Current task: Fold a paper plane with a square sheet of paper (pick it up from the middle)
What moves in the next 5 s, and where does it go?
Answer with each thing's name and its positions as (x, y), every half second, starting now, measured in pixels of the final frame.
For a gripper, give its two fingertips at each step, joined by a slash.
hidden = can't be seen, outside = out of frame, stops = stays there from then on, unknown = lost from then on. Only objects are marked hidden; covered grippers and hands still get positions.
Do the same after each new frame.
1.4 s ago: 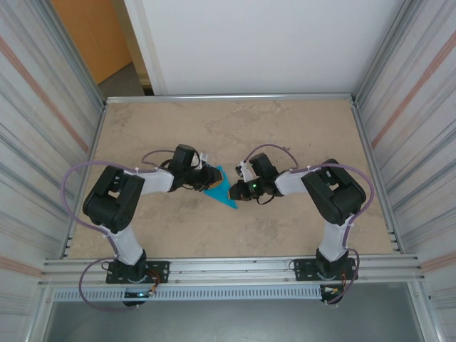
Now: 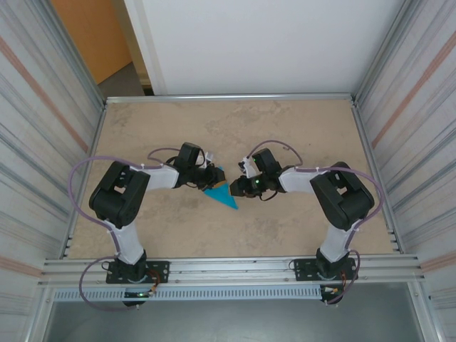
robot's right gripper: (229, 193)/(233, 193) (229, 196)/(233, 196) (231, 198)/(233, 199) (232, 198)/(233, 199) (232, 198)/(233, 199) (232, 198)/(234, 199) (231, 198)/(234, 199) (234, 199)/(237, 199) (235, 202)/(237, 202) (236, 197)/(239, 197) (227, 198)/(229, 198)

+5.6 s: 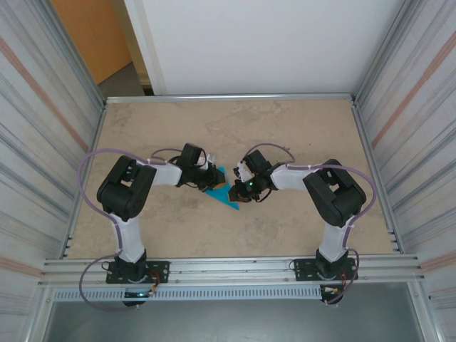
robot's left gripper: (226, 184)/(227, 183) (226, 185)/(228, 183) (224, 182)/(225, 181) (223, 181)/(224, 180) (219, 177)/(220, 177) (206, 165)/(207, 164) (219, 170)/(221, 170) (221, 182)/(222, 182) stops

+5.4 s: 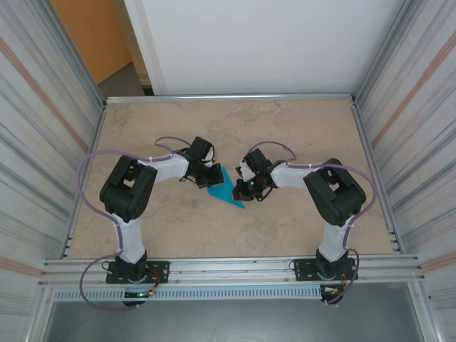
blue folded paper: (222, 185) (221, 185) (221, 185) (221, 185) (221, 179) (220, 164) (216, 156) (214, 155) (216, 154) (217, 152) (212, 151)
robot's left gripper: (221, 183)/(222, 183) (222, 183)/(222, 183) (216, 171)/(220, 168) (190, 180)/(199, 172) (193, 177)/(200, 170) (208, 172)/(214, 167) (219, 165)/(223, 162) (220, 166)/(224, 163) (222, 162)/(224, 160) (222, 161)/(223, 161) (218, 163)/(220, 162)
robot's right gripper: (234, 199)/(234, 199) (246, 210)/(247, 210) (235, 185)/(243, 186) (225, 176)/(231, 175) (224, 180)/(225, 180) (225, 156)/(225, 156) (222, 149)/(222, 149) (221, 147)/(222, 148) (221, 147)/(221, 148) (223, 146)/(225, 148) (246, 141)/(252, 144)

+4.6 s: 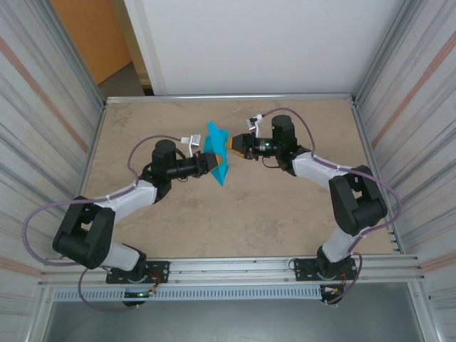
blue folded paper: (217, 152) (211, 151) (204, 155) (199, 164) (203, 170) (204, 171) (205, 170) (207, 170) (208, 170) (217, 168) (228, 175)
robot's left gripper: (222, 162)/(223, 161) (218, 162)/(220, 162) (205, 169)/(207, 170) (199, 179)/(201, 179) (202, 181)/(205, 183) (211, 179)/(219, 184) (209, 176)/(221, 178) (190, 180)/(201, 178) (199, 174)/(202, 174) (211, 171)/(213, 171) (222, 175)/(223, 176)
robot's right gripper: (226, 145)/(228, 147) (250, 141)/(256, 144) (267, 149)/(275, 152) (269, 154)/(277, 158) (270, 154)/(278, 158) (271, 154)/(280, 159) (263, 158)/(273, 163) (223, 167)/(233, 169) (222, 173)/(226, 174) (225, 176)/(226, 176) (242, 177)/(245, 178)

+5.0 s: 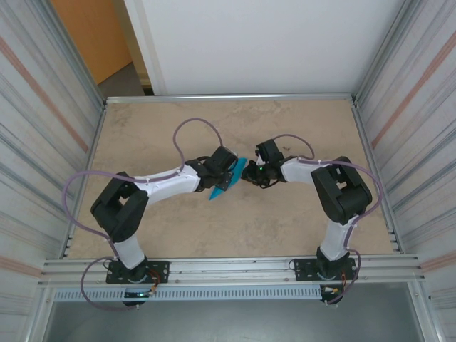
blue folded paper: (228, 175) (229, 177) (231, 178) (232, 179) (234, 181) (234, 182) (236, 184) (238, 185) (240, 185) (243, 184) (244, 183)
robot's left gripper: (222, 175)/(224, 176) (228, 180)/(231, 182) (214, 187)/(225, 191) (202, 187)/(214, 189) (194, 189)/(207, 189) (194, 191)/(206, 189) (194, 189)/(206, 186) (196, 190)/(207, 188) (220, 193)/(232, 199) (233, 192)/(243, 201) (239, 193)/(245, 199)

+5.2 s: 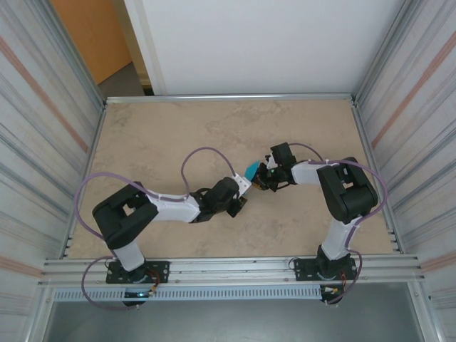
blue folded paper: (244, 182) (246, 184) (253, 187) stops
robot's right gripper: (249, 181)/(251, 183) (252, 180)/(258, 185) (272, 179)/(279, 186) (260, 179)/(269, 186) (257, 184)/(268, 190) stops

